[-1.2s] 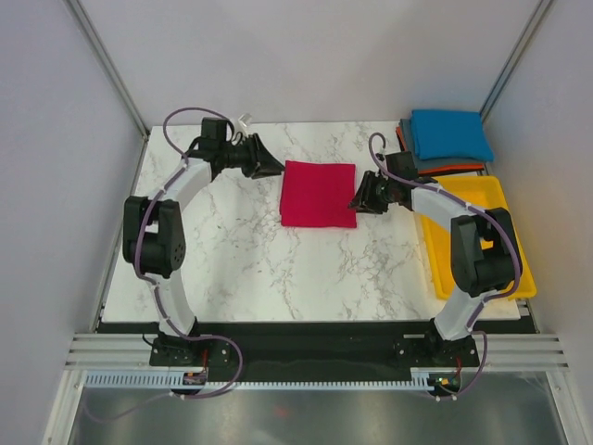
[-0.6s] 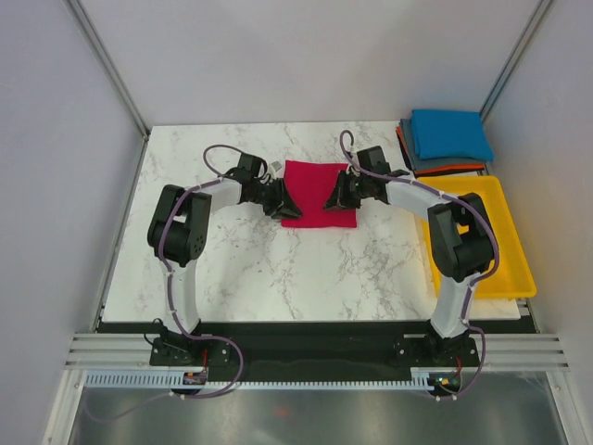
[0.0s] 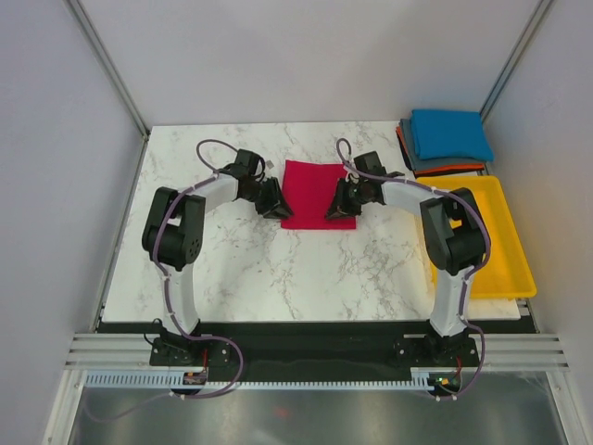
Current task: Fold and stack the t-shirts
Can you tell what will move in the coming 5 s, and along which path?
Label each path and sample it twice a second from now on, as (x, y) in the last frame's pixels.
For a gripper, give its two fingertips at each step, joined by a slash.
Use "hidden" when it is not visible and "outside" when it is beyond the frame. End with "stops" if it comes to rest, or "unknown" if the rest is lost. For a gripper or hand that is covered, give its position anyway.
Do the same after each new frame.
folded red t-shirt: (319, 196) (319, 196) (317, 189) (316, 189) (316, 189) (316, 189) (314, 190) (345, 174) (376, 158) (402, 146) (423, 137)
robot's left gripper: (288, 217)/(292, 215) (288, 209)/(292, 207) (279, 200)/(283, 198) (270, 191)/(275, 188) (254, 220)/(259, 218) (248, 216)/(254, 215) (248, 217)/(254, 216) (249, 218)/(255, 216) (251, 217)/(257, 216) stops
robot's right gripper: (327, 217)/(328, 217) (343, 163)/(357, 166) (351, 171)/(368, 173) (349, 172)/(365, 175) (347, 172)/(362, 175) (346, 175)/(357, 176) (353, 179)/(353, 179) (369, 154)/(369, 154) (402, 119)/(402, 119) (428, 110)/(428, 110) (448, 106)/(448, 106)

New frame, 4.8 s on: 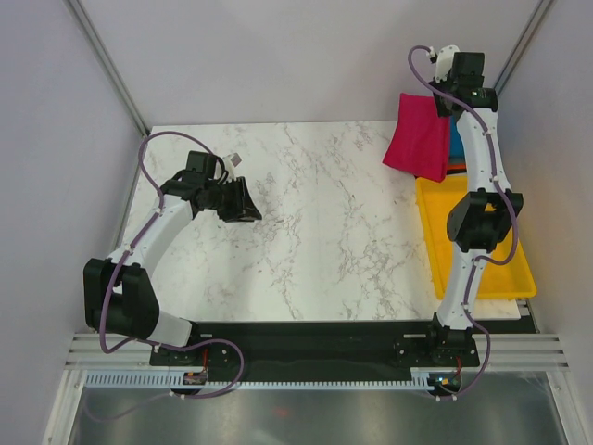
folded red t-shirt: (420, 138) (429, 135) (431, 133) (438, 132) (445, 134) stops
robot's left gripper: (254, 218)/(260, 217) (255, 218)/(262, 216) (256, 218)/(262, 216) (258, 218)/(264, 216) (259, 220)/(265, 218) (259, 221)/(265, 219) (259, 221)/(265, 219) (259, 221)/(266, 219) (260, 205)/(267, 204) (251, 195)/(267, 203) (243, 205)/(261, 214)
robot's right gripper: (444, 106)/(444, 106) (462, 104)/(462, 104) (460, 100)/(460, 100) (465, 96)/(465, 96) (473, 97)/(473, 97) (479, 98)/(479, 98) (479, 91)/(479, 91) (471, 91)/(494, 88) (436, 84)/(469, 87) (396, 177)/(421, 184) (396, 188)/(419, 195)

